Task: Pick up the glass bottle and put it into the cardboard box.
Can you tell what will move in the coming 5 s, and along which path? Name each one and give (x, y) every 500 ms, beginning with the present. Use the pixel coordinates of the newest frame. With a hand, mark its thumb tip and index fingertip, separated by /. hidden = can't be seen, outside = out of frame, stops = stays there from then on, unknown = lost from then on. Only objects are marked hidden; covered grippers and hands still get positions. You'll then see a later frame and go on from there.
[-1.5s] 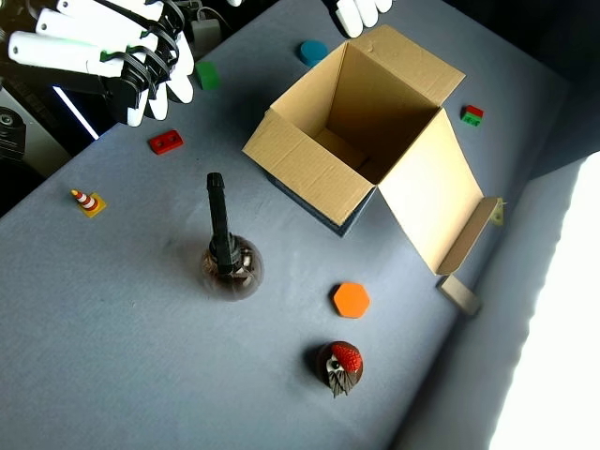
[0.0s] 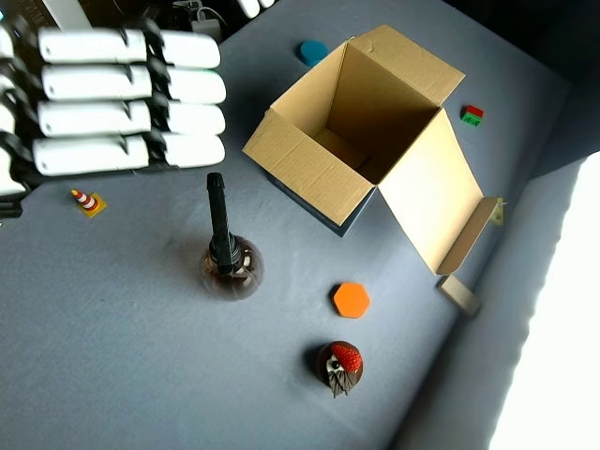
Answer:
glass spray bottle with black nozzle: (228, 251) (228, 251) (228, 251) (228, 251) (228, 251) (227, 251) (226, 251) (224, 247) (219, 236) (218, 224) (247, 165)
left robot hand: (80, 56)/(219, 53) (103, 121)/(246, 136) (129, 169)/(269, 197) (158, 193)/(287, 224) (187, 217)/(304, 251) (189, 226)/(289, 253) (190, 235)/(275, 254) (196, 237)/(253, 255) (186, 228)/(246, 245) (172, 222)/(243, 248) (185, 162)/(264, 180)
right robot hand: (169, 0)/(252, 16) (166, 31)/(252, 57) (167, 59)/(252, 90) (173, 81)/(254, 111) (179, 103)/(256, 132) (185, 110)/(258, 131) (191, 117)/(260, 129) (195, 122)/(260, 129) (193, 121)/(258, 129) stops

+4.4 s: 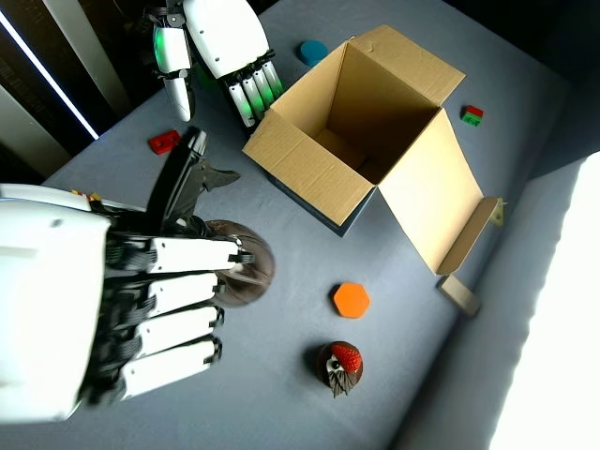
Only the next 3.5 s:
glass spray bottle with black nozzle: (216, 234) (230, 183) (317, 96) hidden hidden hidden hidden (345, 114)
left robot hand: (173, 231)/(243, 259) (164, 186)/(242, 206) (271, 66)/(350, 74) (342, 26)/(408, 23) (345, 48)/(394, 40) (341, 56)/(396, 48) (339, 54)/(408, 47) outside
right robot hand: (186, 120)/(251, 127) (189, 121)/(254, 127) outside outside outside outside outside (172, 103)/(252, 135)

